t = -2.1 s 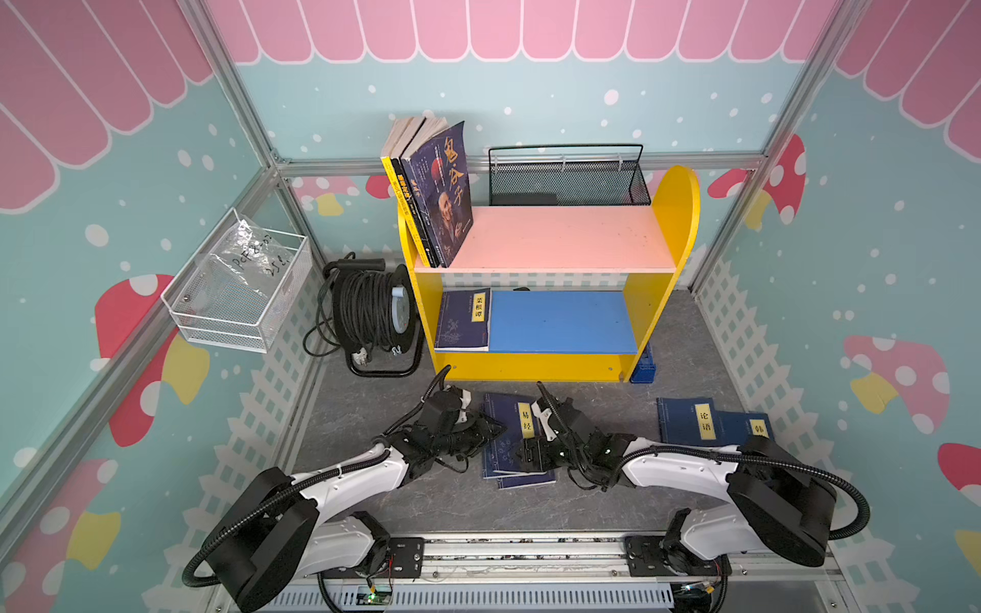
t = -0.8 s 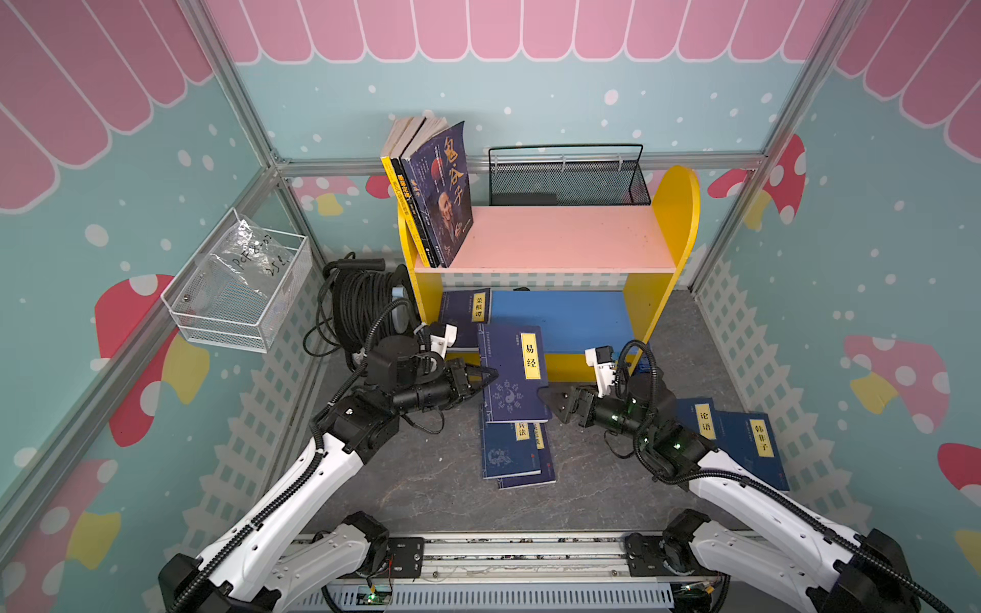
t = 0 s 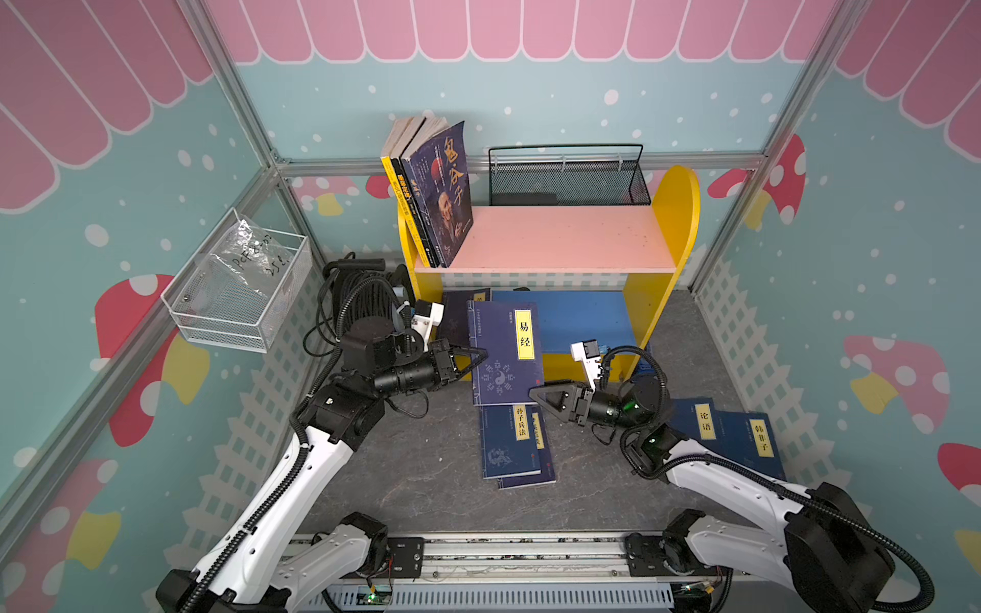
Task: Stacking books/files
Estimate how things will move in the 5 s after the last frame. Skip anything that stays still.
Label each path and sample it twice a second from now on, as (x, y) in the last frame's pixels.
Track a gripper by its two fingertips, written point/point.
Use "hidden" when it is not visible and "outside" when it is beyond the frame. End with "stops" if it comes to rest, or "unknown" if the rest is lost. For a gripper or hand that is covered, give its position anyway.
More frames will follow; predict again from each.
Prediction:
dark navy book with short yellow label: (506, 352) (507, 355) (511, 357) (516, 360) (499, 314) (469, 313) stops
robot's left gripper: (484, 356)/(485, 356) (485, 357)/(486, 356) (485, 358)/(485, 358) (470, 367)/(491, 355) (428, 370)/(454, 355) (399, 377)/(430, 363) (386, 387)/(419, 373) (385, 387)/(419, 373) (387, 389)/(419, 374) (390, 386)/(422, 372) (396, 384)/(426, 370)
robot's right gripper: (530, 391)/(530, 387) (530, 394)/(529, 394) (532, 393)/(532, 393) (533, 382)/(533, 383) (513, 335)/(513, 335) (477, 329)/(478, 329) (469, 327)/(470, 328) (470, 328)/(470, 328) (467, 342)/(473, 344) (467, 342)/(476, 346) (478, 345)/(491, 352)

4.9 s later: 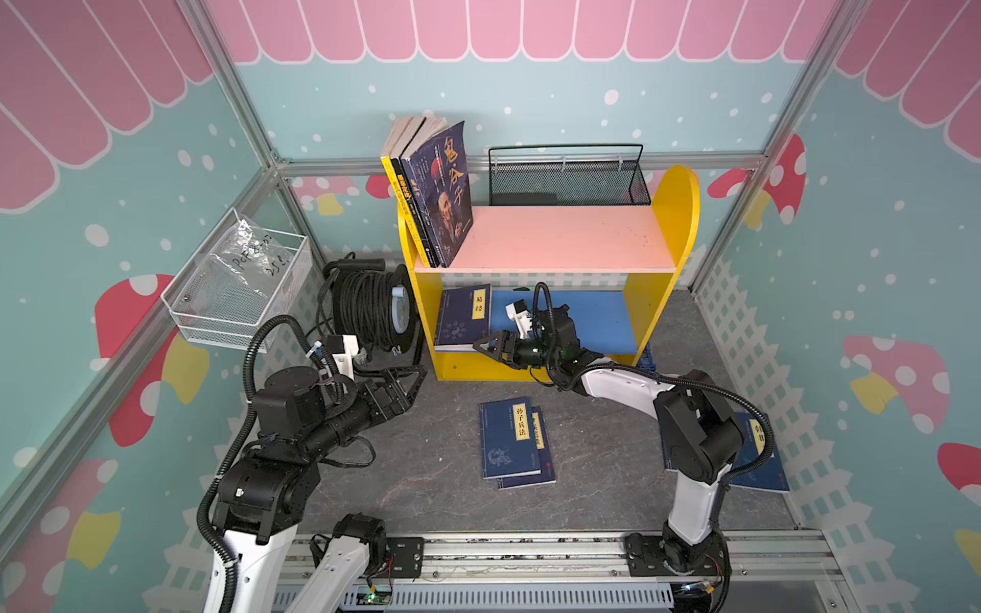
blue book with yellow label: (510, 437) (510, 437) (510, 437) (510, 437) (513, 434) (512, 428) (510, 426) (510, 424) (510, 419) (510, 404) (505, 371)
robot's left gripper: (394, 384)/(424, 370) (411, 406)/(439, 389) (434, 445)/(458, 424) (463, 463)/(489, 446) (490, 445)/(510, 432) (489, 439)/(507, 427) (489, 434)/(504, 424) (494, 433)/(505, 425) (498, 431)/(500, 429) (497, 413)/(498, 412) (490, 384)/(491, 383)
robot's right gripper: (474, 344)/(486, 351) (498, 351)/(517, 357) (534, 405)/(561, 410) (532, 444)/(558, 446) (521, 453)/(545, 453) (515, 452)/(538, 450) (514, 452)/(537, 450) (512, 453)/(535, 450) (511, 451)/(533, 448) (513, 420)/(537, 418) (519, 389)/(527, 390)

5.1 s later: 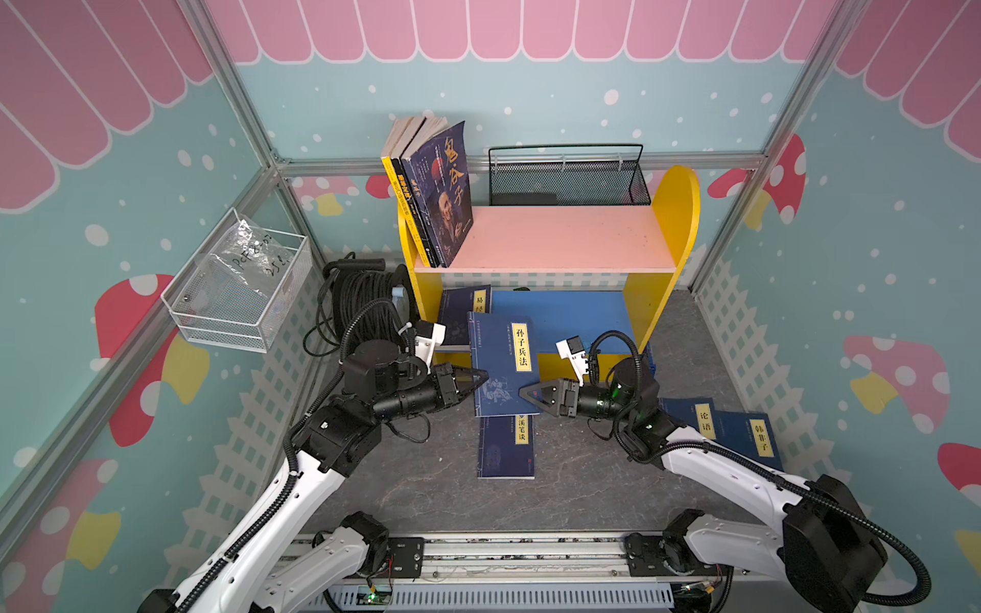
blue book with yellow label: (504, 365) (498, 351) (492, 346) (493, 342) (494, 339) (492, 338) (491, 336) (480, 307) (471, 309) stops
robot's left gripper: (485, 378)/(486, 377) (477, 364)/(478, 364) (473, 361)/(474, 361) (472, 359)/(474, 359) (475, 355)/(476, 355) (469, 356)/(479, 351) (413, 356)/(448, 343) (357, 376)/(398, 360) (341, 393)/(379, 373) stops
robot's right gripper: (520, 391)/(525, 392) (523, 385)/(520, 385) (521, 381)/(518, 382) (521, 378)/(519, 379) (518, 376)/(517, 376) (515, 373)/(514, 373) (508, 361)/(508, 362) (490, 331)/(491, 332) (480, 330)/(481, 331) stops

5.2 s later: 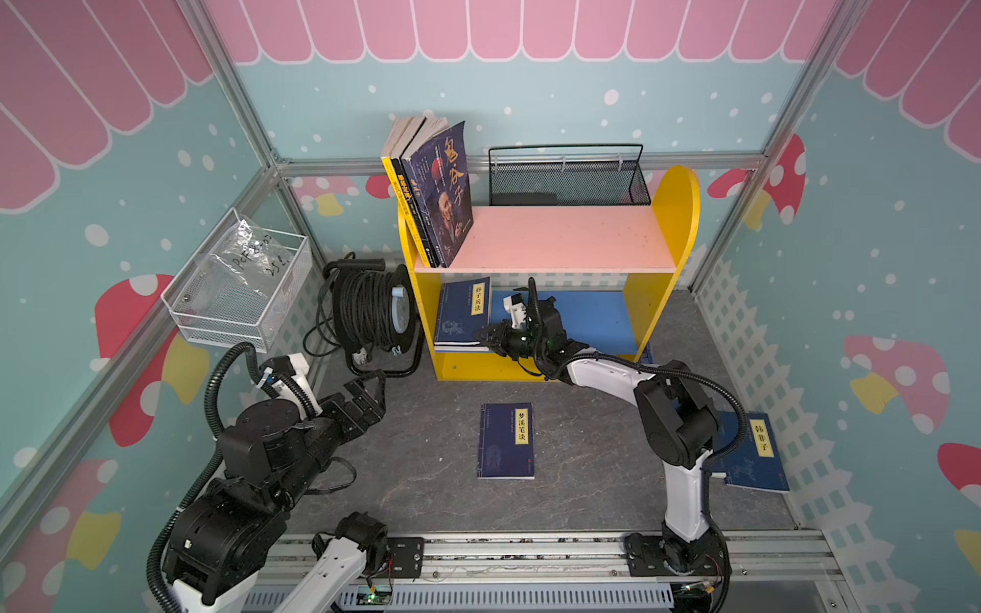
robot's left gripper: (344, 394)/(383, 373) (345, 394)/(384, 373) (350, 396)/(389, 376) (352, 395)/(391, 375) (382, 394)/(418, 378) (445, 441)/(477, 433) (465, 463)/(494, 455) (479, 462)/(507, 455) (487, 456)/(513, 447) (481, 443)/(502, 431) (481, 447)/(499, 435)
robot's right gripper: (474, 335)/(476, 336) (473, 336)/(474, 337) (470, 333)/(476, 338) (473, 331)/(485, 338) (495, 335)/(514, 343) (524, 397)/(554, 403) (524, 447)/(552, 453) (510, 446)/(536, 452) (505, 440)/(527, 446) (503, 448)/(524, 454) (505, 450)/(525, 457)

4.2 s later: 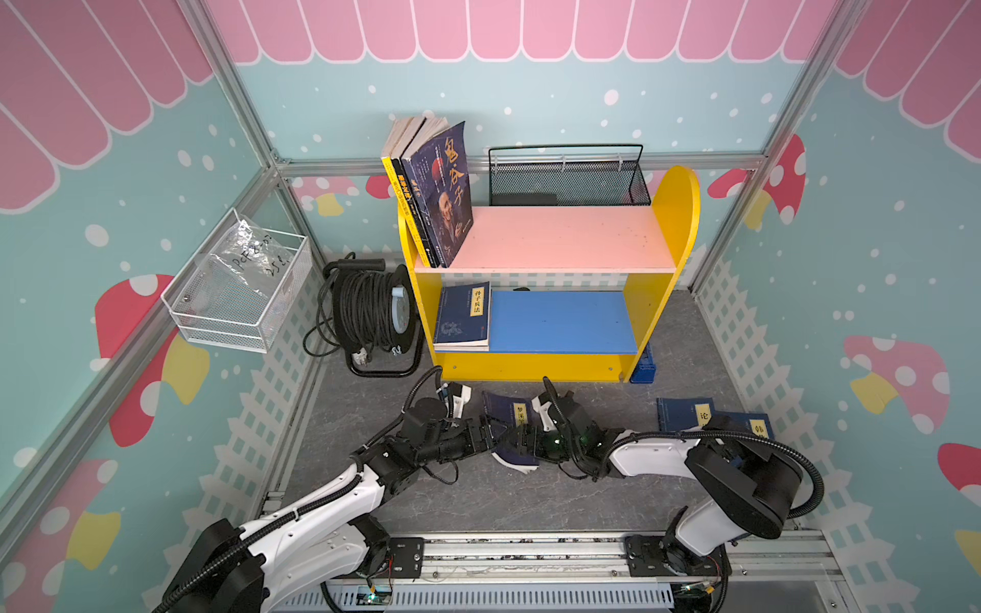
indigo book with yellow label: (510, 431) (508, 432) (506, 434) (504, 435) (506, 432) (516, 386) (516, 355) (519, 342) stops
robot's left gripper: (490, 437)/(512, 428) (479, 445)/(499, 433) (485, 450)/(501, 438) (492, 447)/(496, 444) (493, 442)/(495, 441) (500, 400)/(502, 399) (502, 366)/(503, 366) (506, 360)/(507, 360) (503, 360)/(504, 359) stops
robot's right gripper: (504, 443)/(525, 449) (504, 449)/(524, 456) (506, 450)/(524, 457) (508, 451)/(527, 458) (526, 417)/(546, 429) (520, 382)/(540, 392) (521, 387)/(534, 393) (527, 378)/(531, 382) (534, 373)/(530, 374) stops

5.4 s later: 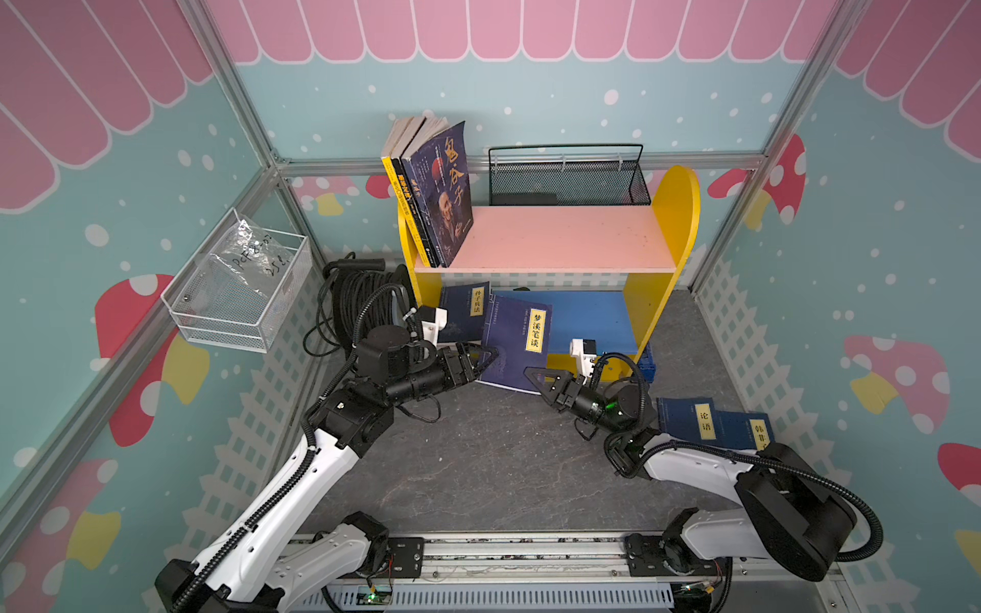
indigo book with yellow label: (512, 343) (483, 320) (460, 303) stops
robot's left gripper: (478, 362)/(497, 353) (383, 362)/(423, 347) (311, 394)/(352, 370) (290, 408)/(330, 379) (298, 408)/(338, 380) (300, 410)/(339, 382) (304, 410)/(342, 381) (305, 409)/(344, 381) (313, 409)/(351, 381) stops
robot's right gripper: (526, 370)/(526, 370) (496, 327)/(496, 328) (467, 315)/(469, 316) (470, 323)/(472, 324) (472, 327)/(473, 328) (472, 328)/(474, 330) (472, 325)/(473, 327) stops

